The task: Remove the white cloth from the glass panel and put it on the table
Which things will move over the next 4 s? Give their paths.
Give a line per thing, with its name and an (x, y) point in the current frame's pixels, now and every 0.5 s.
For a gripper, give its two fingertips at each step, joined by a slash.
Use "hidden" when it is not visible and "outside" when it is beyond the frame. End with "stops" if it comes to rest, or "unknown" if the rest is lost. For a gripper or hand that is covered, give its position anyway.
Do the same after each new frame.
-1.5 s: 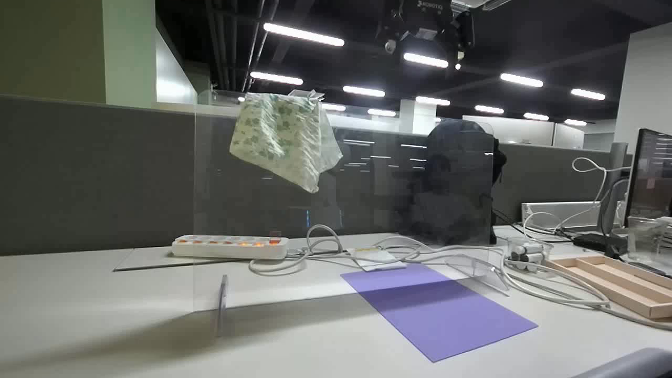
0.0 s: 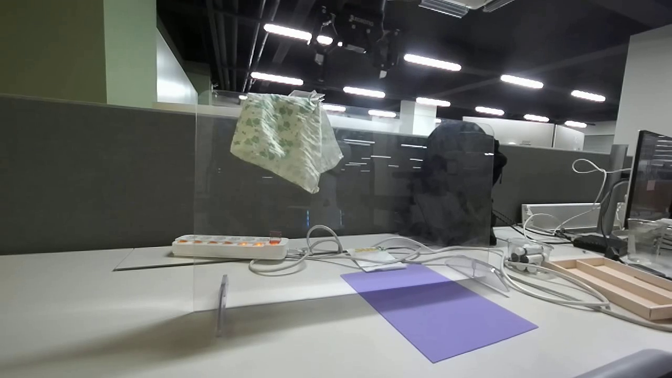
white cloth with green pattern: (287, 138) (287, 138) (287, 138) (287, 138) (277, 135) (280, 159) (316, 216) (355, 276) (394, 336)
black robot gripper: (327, 66)/(381, 78) (310, 86)/(361, 96) (296, 105)/(344, 114) (288, 116)/(320, 122) (284, 118)/(292, 121) (296, 141)/(305, 143) (322, 163)/(334, 165) (349, 184)/(365, 186) (376, 205)/(396, 207)

